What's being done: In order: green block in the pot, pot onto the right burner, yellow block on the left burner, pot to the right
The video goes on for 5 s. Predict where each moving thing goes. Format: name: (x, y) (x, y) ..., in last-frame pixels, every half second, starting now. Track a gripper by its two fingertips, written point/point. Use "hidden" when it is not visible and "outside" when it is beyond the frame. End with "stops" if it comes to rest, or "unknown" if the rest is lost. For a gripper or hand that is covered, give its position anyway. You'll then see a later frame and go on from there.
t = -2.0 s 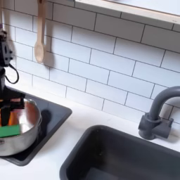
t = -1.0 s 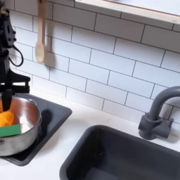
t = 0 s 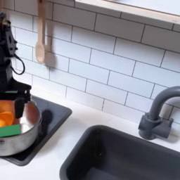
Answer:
steel pot: (11, 126) (10, 127) (6, 129) (2, 131) (1, 132) (1, 132) (2, 132) (6, 130) (12, 127) (15, 126) (15, 126)
green block: (10, 132) (9, 132) (5, 134) (1, 138) (1, 138) (1, 138) (1, 138) (4, 137) (10, 133) (12, 132) (12, 132)
toy carrot: (3, 120) (2, 121) (1, 124) hidden (1, 130) (1, 128) (3, 129) (6, 128) (9, 126) (12, 126) (12, 127)
gripper: outside/(16, 109) outside/(8, 113) outside/(3, 119) outside/(0, 122) outside/(2, 120) outside/(9, 117) outside/(17, 115) outside/(21, 116) (3, 114)/(27, 114) (9, 107)/(33, 106) (10, 108)/(33, 110)

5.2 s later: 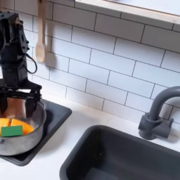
steel pot: (15, 126) (15, 126) (15, 126) (15, 126) (15, 126) (15, 126) (16, 127) (18, 130) (20, 132) (20, 135) (28, 133)
green block: (12, 132) (12, 132) (12, 132) (12, 132) (12, 132) (12, 132) (13, 133) (17, 135) (21, 139) (23, 141) (31, 138)
toy carrot: (12, 127) (12, 127) (12, 127) (12, 127) (12, 127) (12, 127) (13, 125) (15, 125) (19, 132) (19, 134) (27, 132)
gripper: (7, 107)/(30, 109) outside/(20, 108) outside/(13, 103) outside outside outside outside outside outside outside outside

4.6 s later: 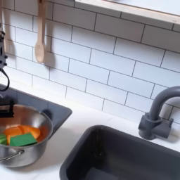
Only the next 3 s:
steel pot: (21, 135) (30, 132) (39, 129) (44, 128) (47, 128) stops
green block: (23, 141) (34, 138) (44, 135) (50, 134) (52, 135) stops
toy carrot: (19, 135) (29, 132) (40, 129) (46, 128) (49, 129) stops
gripper: outside outside (9, 127)/(10, 127) (6, 128)/(20, 128) outside/(22, 114) outside/(17, 89) (3, 72)/(21, 80)

